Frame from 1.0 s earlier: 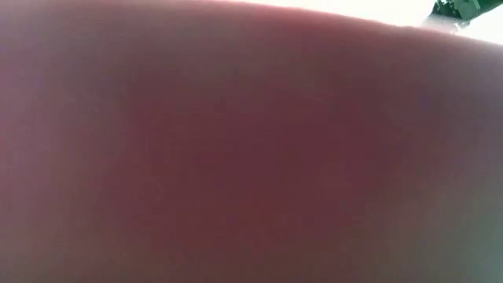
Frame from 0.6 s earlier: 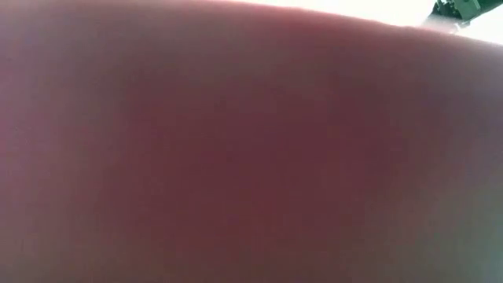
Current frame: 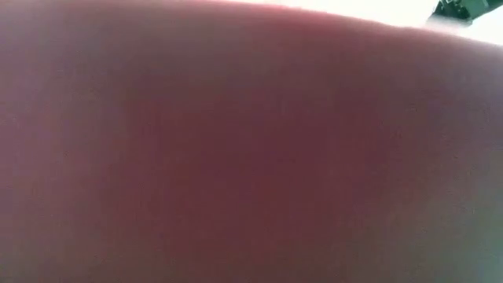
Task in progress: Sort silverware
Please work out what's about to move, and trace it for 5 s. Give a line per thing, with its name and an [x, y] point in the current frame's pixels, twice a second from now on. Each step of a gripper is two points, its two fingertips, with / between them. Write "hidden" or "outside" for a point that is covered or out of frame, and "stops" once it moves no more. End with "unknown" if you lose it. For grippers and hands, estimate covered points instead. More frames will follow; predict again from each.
black robot gripper: [418, 33]/[432, 41] [415, 30]/[428, 38] [395, 18]/[406, 24] [390, 9]/[397, 14] [395, 20]/[407, 27] [427, 41]/[448, 50] [435, 45]/[456, 54] [444, 49]/[465, 59] [449, 50]/[469, 59] stops

